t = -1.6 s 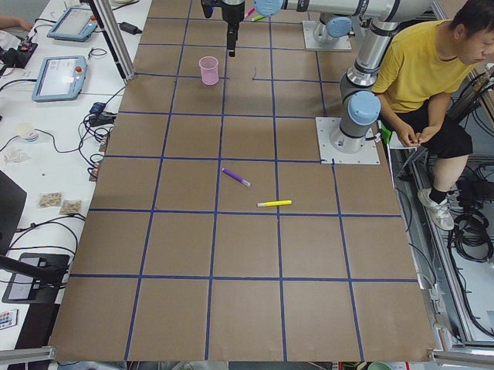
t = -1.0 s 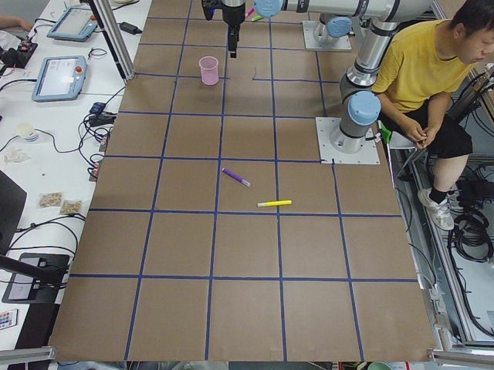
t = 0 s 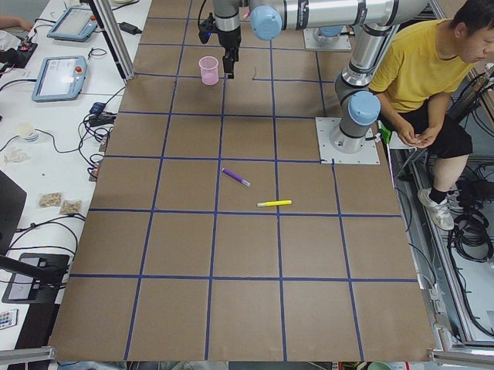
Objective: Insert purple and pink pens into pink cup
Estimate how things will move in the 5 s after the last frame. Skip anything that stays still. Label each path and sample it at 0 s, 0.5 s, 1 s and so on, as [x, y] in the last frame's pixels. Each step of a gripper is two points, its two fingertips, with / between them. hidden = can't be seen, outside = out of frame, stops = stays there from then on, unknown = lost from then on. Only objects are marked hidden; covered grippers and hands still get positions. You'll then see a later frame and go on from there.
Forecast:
purple pen: [236, 177] [236, 177] [236, 177] [236, 177] [236, 177] [236, 178] [235, 178] [235, 179] [234, 172] [234, 161] [234, 149]
pink pen: [250, 12] [250, 12] [250, 12] [250, 12] [250, 12] [250, 10] [248, 6] [247, 1] hidden hidden hidden
left gripper: [230, 79]/[232, 71] [224, 118]/[233, 107] [217, 158]/[233, 144] [217, 171]/[233, 157] [217, 176]/[233, 162] [218, 177]/[232, 166] [221, 175]/[229, 167] [223, 173]/[227, 169] [222, 166]/[226, 163] [222, 155]/[226, 152] [222, 143]/[226, 140]

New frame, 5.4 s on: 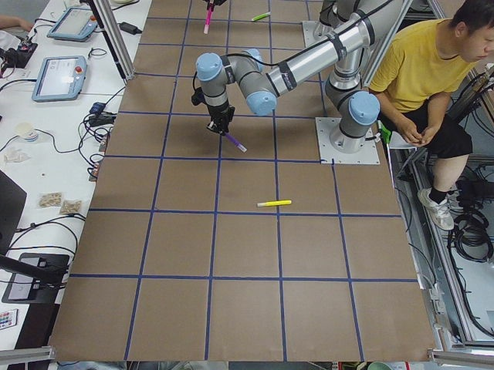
purple pen: [234, 141] [233, 136] [230, 128] [226, 120] [220, 97] [211, 75] [202, 59] [202, 57] [206, 61] [206, 63] [207, 65]
pink pen: [208, 20] [211, 39] hidden hidden hidden hidden [210, 67] stops
left gripper: [222, 135]/[226, 132] [222, 130]/[225, 127] [219, 122]/[223, 119] [216, 114]/[219, 111] [209, 91]/[213, 88] [200, 70]/[204, 67] [191, 56]/[194, 52] [193, 52]/[196, 49] [198, 55]/[201, 52] [199, 57]/[202, 54] [201, 59]/[205, 56]
right gripper: [208, 10]/[213, 11] [209, 31]/[214, 31] [207, 41]/[213, 41] [204, 50]/[212, 50] [198, 23]/[213, 27] outside outside outside outside outside outside

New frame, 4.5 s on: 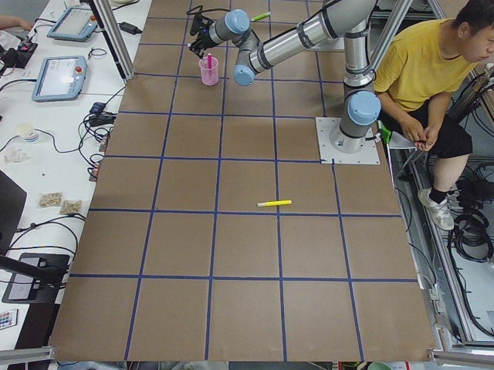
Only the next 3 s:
left gripper: [199, 57]/[202, 54] [201, 59]/[205, 56] [204, 61]/[207, 58] [204, 63]/[210, 59] [201, 66]/[213, 57] [205, 64]/[211, 56] [208, 62]/[210, 55]

